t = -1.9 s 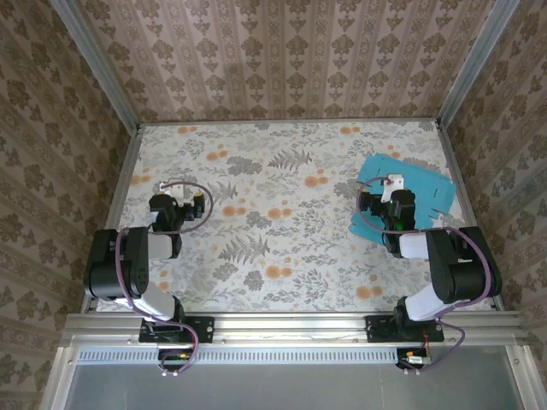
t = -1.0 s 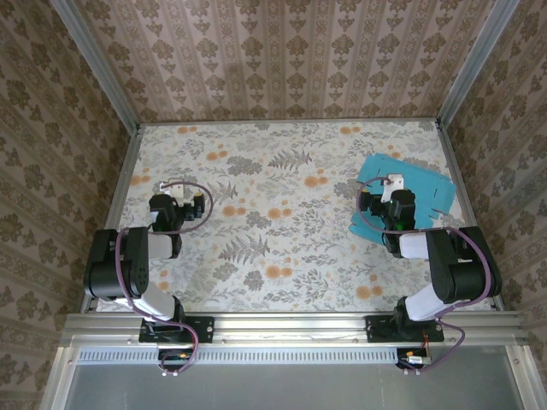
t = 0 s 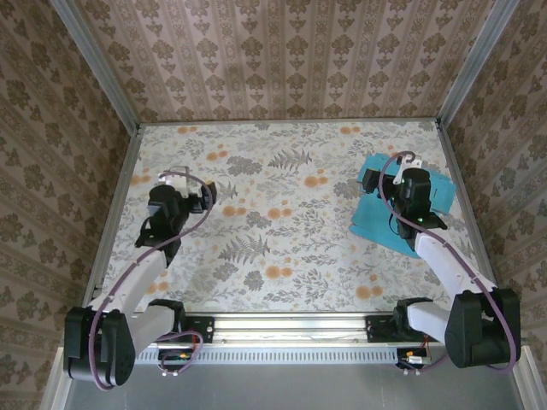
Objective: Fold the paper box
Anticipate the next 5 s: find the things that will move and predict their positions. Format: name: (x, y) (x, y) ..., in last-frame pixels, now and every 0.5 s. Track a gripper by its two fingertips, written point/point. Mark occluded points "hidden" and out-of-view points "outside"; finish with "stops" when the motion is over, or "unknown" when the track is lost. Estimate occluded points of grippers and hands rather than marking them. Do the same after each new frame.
teal and white paper box: (402, 205) (398, 206) (381, 210) (333, 225) (318, 229) (317, 230) (304, 230) (282, 235) (278, 240) (279, 243) (276, 238)
robot's left gripper: (177, 183)/(208, 183) (216, 210)/(242, 210) (215, 216)/(240, 213) (209, 212)/(233, 207) (213, 213)/(237, 210) (215, 211)/(238, 208) (215, 210)/(238, 208) (212, 215)/(235, 211) (217, 214)/(237, 210) (222, 214)/(242, 213) (228, 215)/(246, 215)
robot's right gripper: (372, 171)/(402, 177) (361, 201)/(387, 213) (333, 212)/(359, 222) (284, 237)/(311, 238) (299, 215)/(326, 218) (335, 204)/(361, 215) (320, 204)/(346, 212) (286, 208)/(312, 209) (283, 252)/(309, 250) (284, 258)/(310, 258) (281, 255)/(306, 256)

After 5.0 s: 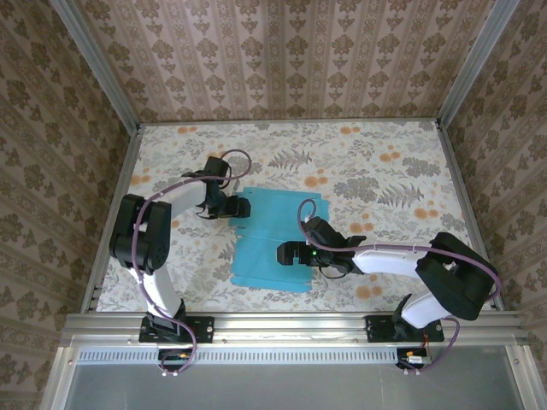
teal and white paper box: (276, 238) (275, 235) (276, 235) (252, 227) (211, 213) (224, 227) (229, 232) (229, 232) (228, 231) stops
robot's left gripper: (228, 215)/(246, 215) (236, 214)/(249, 213) (240, 214)/(244, 214) (232, 207)/(235, 207) (179, 183)/(186, 183) (195, 180)/(203, 182) (172, 209)/(186, 205) (171, 232)/(182, 223) (175, 233)/(186, 224) (175, 236)/(188, 227) (167, 236)/(183, 227)
robot's right gripper: (281, 255)/(306, 256) (279, 254)/(305, 254) (279, 253)/(304, 254) (284, 255)/(310, 254) (306, 239)/(332, 239) (322, 233)/(348, 236) (296, 253)/(321, 250) (256, 250)/(280, 245) (250, 252)/(274, 249) stops

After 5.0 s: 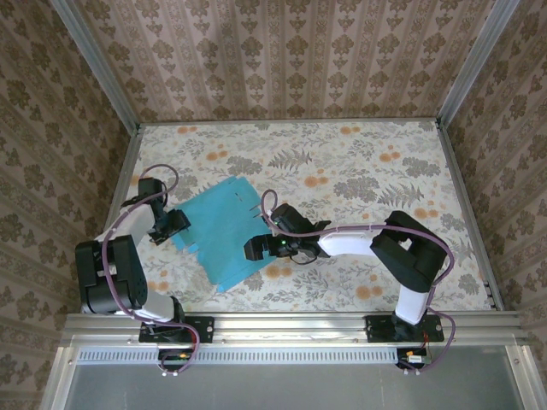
teal and white paper box: (225, 231) (225, 231) (225, 231) (224, 231) (224, 231) (224, 231) (223, 231) (224, 230) (224, 230) (221, 225) (214, 217)
robot's left gripper: (167, 236)/(183, 227) (171, 237)/(187, 228) (173, 234)/(186, 227) (166, 237)/(186, 227) (170, 236)/(186, 228) (169, 237)/(187, 228) (167, 239)/(186, 229) (172, 237)/(185, 230) (178, 232)/(184, 228) (180, 227)/(183, 224) (179, 213)/(180, 212)
robot's right gripper: (247, 253)/(270, 250) (247, 254)/(270, 250) (246, 253)/(269, 250) (246, 253)/(269, 250) (246, 253)/(269, 250) (246, 253)/(269, 250) (246, 253)/(268, 250) (245, 252)/(268, 249) (245, 252)/(268, 250) (245, 252)/(267, 249) (254, 245)/(276, 241)

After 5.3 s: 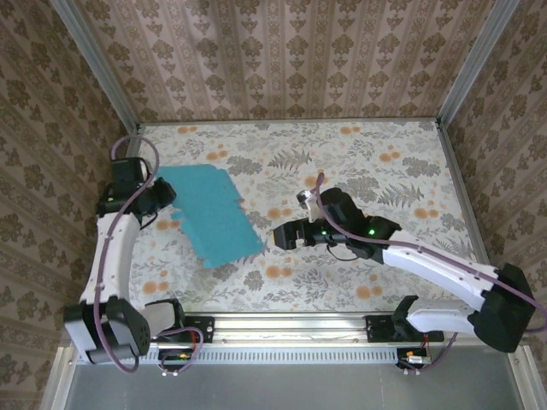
teal and white paper box: (209, 212) (188, 203) (210, 214) (214, 220) (214, 220) (214, 220) (214, 222) (233, 231) (267, 247) (279, 254) (279, 255)
robot's left gripper: (167, 196)/(170, 194) (156, 156)/(162, 155) (244, 184)/(255, 187) (211, 195)/(239, 190) (191, 208)/(217, 200) (190, 206)/(215, 199) (190, 206)/(215, 199) (192, 209)/(217, 201) (208, 225)/(229, 216) (218, 225)/(231, 220) (223, 230)/(231, 226)
robot's right gripper: (274, 235)/(297, 228) (309, 227)/(336, 222) (327, 225)/(355, 225) (294, 236)/(319, 234) (259, 210)/(275, 212) (257, 208)/(267, 211) (266, 209)/(271, 210) (277, 210)/(278, 210) (313, 211)/(314, 211) (314, 216)/(322, 215) (313, 219)/(322, 217)

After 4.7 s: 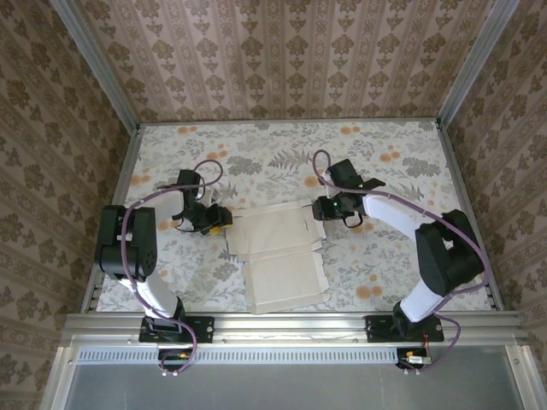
teal and white paper box: (279, 255) (279, 255) (279, 255) (280, 257) (283, 258) (286, 256) (286, 257) (285, 259) (291, 252) (296, 251) (302, 250)
robot's left gripper: (221, 229)/(231, 225) (224, 230)/(231, 226) (227, 230)/(232, 228) (233, 229)/(234, 229) (238, 227)/(238, 227) (240, 226)/(240, 226) (241, 233)/(242, 233) (239, 247)/(240, 247) (247, 237)/(247, 237) (256, 229)/(257, 229) (256, 232)/(257, 233)
robot's right gripper: (316, 214)/(325, 213) (304, 234)/(312, 231) (296, 274)/(301, 271) (294, 288)/(298, 286) (299, 283)/(302, 282) (302, 280)/(305, 279) (302, 279)/(305, 279) (300, 280)/(302, 280) (305, 272)/(306, 272) (301, 269)/(302, 270) (288, 270)/(290, 270)

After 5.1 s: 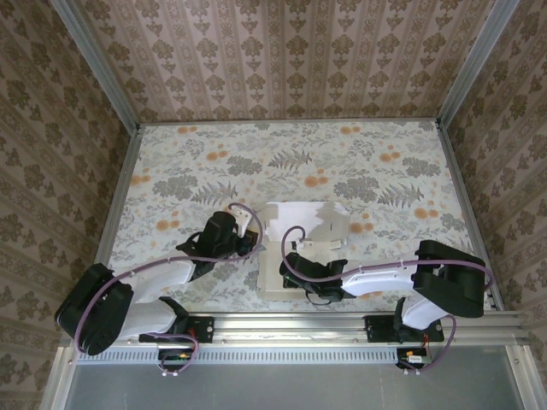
teal and white paper box: (303, 250) (303, 251) (301, 253) (299, 254) (298, 254) (297, 255) (297, 256) (297, 260) (297, 264) stops
robot's left gripper: (256, 233)/(256, 234) (256, 233)/(256, 234) (257, 234)/(258, 234) (257, 236)/(258, 236) (257, 237)/(258, 237) (257, 236)/(258, 237) (259, 236)/(259, 236) (259, 236)/(260, 236) (266, 236)/(266, 236) stops
robot's right gripper: (287, 270)/(289, 270) (284, 280)/(285, 280) (278, 281)/(278, 281) (275, 280)/(276, 280) (275, 280)/(275, 280) (273, 280)/(274, 280) (273, 278)/(273, 278) (274, 258)/(276, 258) (282, 189)/(294, 189) (268, 201)/(281, 200) (266, 206)/(276, 204)

